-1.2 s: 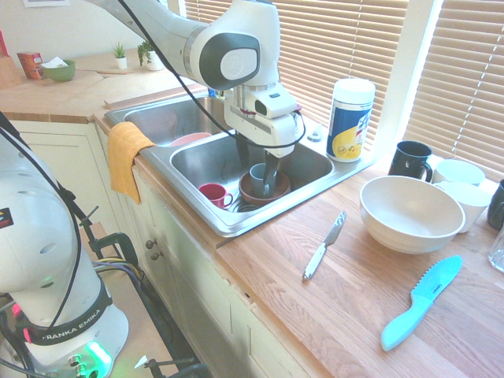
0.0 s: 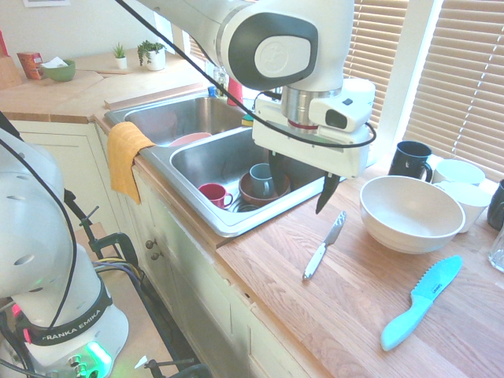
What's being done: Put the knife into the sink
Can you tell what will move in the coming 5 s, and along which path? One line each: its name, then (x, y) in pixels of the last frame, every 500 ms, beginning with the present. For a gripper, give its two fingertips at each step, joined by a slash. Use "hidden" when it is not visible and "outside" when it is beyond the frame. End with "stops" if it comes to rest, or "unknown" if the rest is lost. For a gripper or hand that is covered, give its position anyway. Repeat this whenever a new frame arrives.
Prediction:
silver knife with white handle: (325, 244) (325, 244) (325, 244) (325, 244) (325, 244) (325, 244) (325, 245) (325, 246) (317, 217) (303, 181) (281, 162)
robot gripper with black fingers: (278, 195)/(317, 213) (285, 218)/(323, 239) (290, 244)/(327, 267) (290, 251)/(327, 274) (293, 256)/(328, 278) (298, 257)/(324, 275) (302, 260)/(319, 272) (306, 263)/(314, 269) (298, 231)/(306, 235) (283, 191)/(291, 196) (258, 170)/(264, 175)

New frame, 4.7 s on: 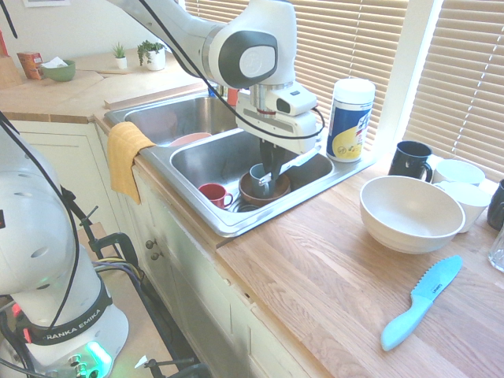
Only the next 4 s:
silver knife with white handle: (291, 165) (273, 161) (270, 174) hidden hidden hidden hidden hidden hidden
robot gripper with black fingers: (268, 175)/(274, 180) (251, 168)/(256, 173) (246, 181)/(250, 187) (245, 192)/(250, 198) (244, 204)/(249, 209) (243, 214)/(248, 220) (239, 208)/(252, 223) (238, 199)/(256, 220) (243, 172)/(261, 192)

